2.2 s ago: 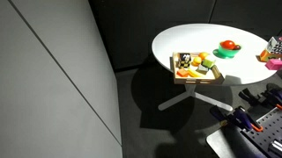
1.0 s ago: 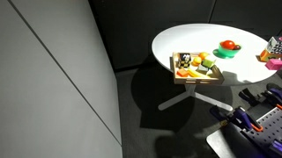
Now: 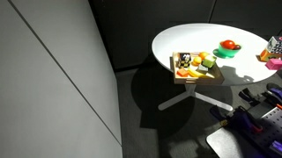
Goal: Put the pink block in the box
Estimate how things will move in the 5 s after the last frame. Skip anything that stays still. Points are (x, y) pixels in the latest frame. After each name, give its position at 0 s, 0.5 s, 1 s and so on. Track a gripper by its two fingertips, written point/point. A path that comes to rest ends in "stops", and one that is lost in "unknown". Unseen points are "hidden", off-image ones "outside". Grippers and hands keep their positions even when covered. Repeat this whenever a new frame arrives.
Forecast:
gripper: outside outside outside outside outside/(277, 46) outside/(276, 48) outside/(280, 49) outside/(280, 49) outside/(280, 51) outside/(278, 53) outside/(276, 55)

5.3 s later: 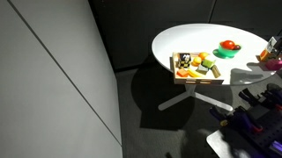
pink block: (274, 65) (274, 65) (274, 65) (274, 65) (274, 65) (274, 65) (274, 65) (274, 64) (271, 61) (267, 57) (263, 53)
gripper: outside/(276, 56) outside/(274, 57) outside/(270, 58) outside/(268, 60) outside/(268, 62) outside/(267, 63) (280, 64)/(269, 64) (280, 63)/(270, 63) (280, 60)/(270, 61) (279, 56)/(268, 57) (270, 52)/(260, 53)

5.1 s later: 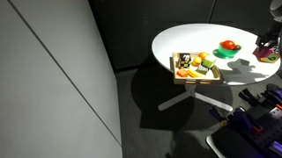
pink block: (262, 52) (260, 50) (260, 50) (254, 48) (240, 43) (226, 42) (214, 42) (208, 48) (207, 56) (209, 61) (212, 63)
gripper: (267, 51)/(258, 52) (265, 48)/(255, 49) (265, 49)/(255, 49) (259, 47)/(250, 47) (244, 42)/(236, 43) (230, 38)/(223, 40) (217, 39)/(210, 41) (210, 45)/(203, 47) (210, 54)/(204, 56) (211, 58)/(205, 60) (214, 61)/(208, 62)

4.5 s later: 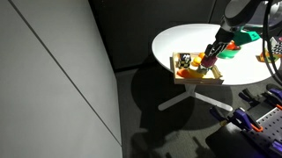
pink block: (209, 61) (212, 63) (216, 64) (216, 66) (215, 69) (213, 72) stops
gripper: (212, 58)/(205, 60) (214, 61)/(208, 62) (219, 62)/(213, 64) (219, 64)/(212, 66) (218, 66)/(211, 68) (220, 62)/(209, 65) (221, 56)/(210, 58) (224, 47)/(213, 48) (231, 41)/(220, 41) (244, 34)/(234, 35) (254, 25)/(243, 28)

